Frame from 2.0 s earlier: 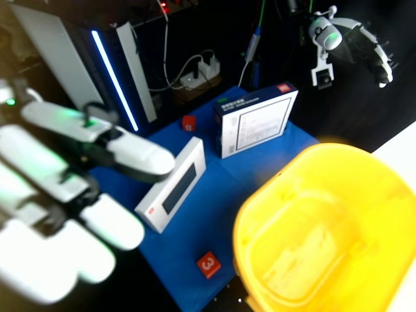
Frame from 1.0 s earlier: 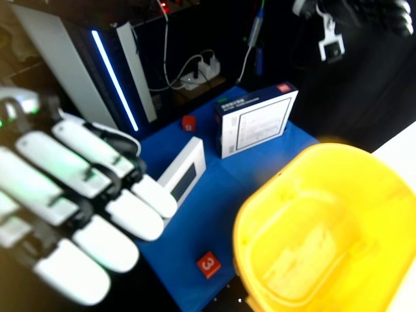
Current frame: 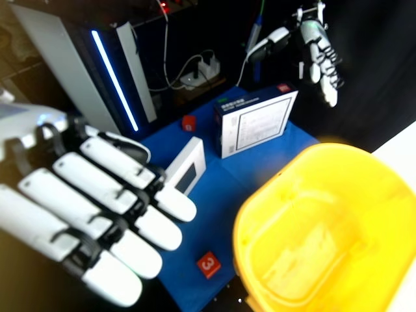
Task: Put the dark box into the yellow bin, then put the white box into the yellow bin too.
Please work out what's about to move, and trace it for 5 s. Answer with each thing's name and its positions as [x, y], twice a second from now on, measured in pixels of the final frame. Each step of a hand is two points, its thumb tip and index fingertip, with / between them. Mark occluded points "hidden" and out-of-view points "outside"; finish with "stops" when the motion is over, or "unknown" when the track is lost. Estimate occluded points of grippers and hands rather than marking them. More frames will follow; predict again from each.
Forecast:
dark calculator box with white faces: [255, 120] [255, 120] [255, 120] [262, 107] [268, 95] [274, 82] [301, 83] [321, 93] [318, 136] [314, 228] [313, 246]
left robot hand: [147, 159]/[192, 215] [143, 159]/[188, 221] [143, 159]/[189, 219] [147, 159]/[196, 215] [151, 159]/[203, 211] [155, 159]/[211, 207] [171, 154]/[229, 194] [185, 149]/[247, 179] [195, 143]/[259, 160] [194, 143]/[257, 157] [188, 137]/[248, 134]
right robot hand: [248, 58]/[315, 81] [241, 72]/[299, 105] [235, 80]/[287, 119] [252, 77]/[292, 106] [269, 74]/[296, 93] [286, 72]/[301, 80] [311, 68]/[333, 76] [330, 69]/[358, 80] [322, 91]/[355, 114] [306, 105]/[397, 100] [313, 91]/[408, 76]

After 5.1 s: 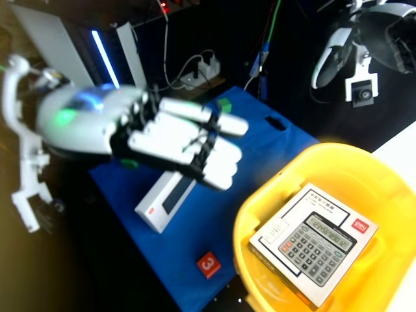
white box with grey rectangle: [172, 185] [172, 185] [172, 185] [175, 189] [187, 182] [208, 167] [224, 161] [240, 151] [254, 153] [262, 181] [273, 196]
left robot hand: [187, 135]/[246, 129] [179, 139]/[222, 148] [170, 143]/[198, 168] [172, 147]/[191, 175] [177, 147]/[202, 166] [183, 151]/[221, 147] [191, 157]/[241, 135] [204, 153]/[258, 130] [215, 152]/[273, 133] [226, 159]/[285, 145] [247, 154]/[306, 156]
right robot hand: [315, 86]/[408, 70] [313, 87]/[410, 77] [310, 88]/[412, 83] [306, 92]/[413, 96] [312, 94]/[412, 100] [320, 95]/[412, 88] [319, 95]/[412, 90] [314, 90]/[411, 90] [305, 80]/[411, 85] [290, 62]/[405, 64] [285, 52]/[364, 16]

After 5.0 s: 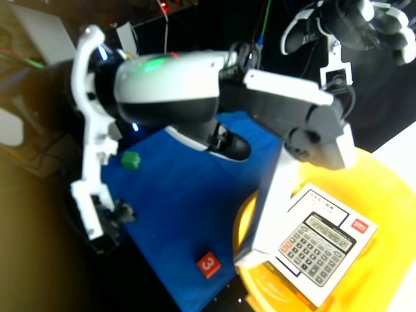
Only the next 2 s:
white box with grey rectangle: [273, 196] [254, 196] [278, 221] [326, 242] [326, 242]
left robot hand: [247, 154]/[306, 156] [246, 155]/[286, 162] [246, 138]/[272, 128] [238, 118]/[288, 80] [234, 120]/[296, 49]
right robot hand: [285, 52]/[364, 16] [287, 59]/[358, 21] [283, 44]/[364, 10] [287, 46]/[365, 15] [289, 44]/[367, 14]

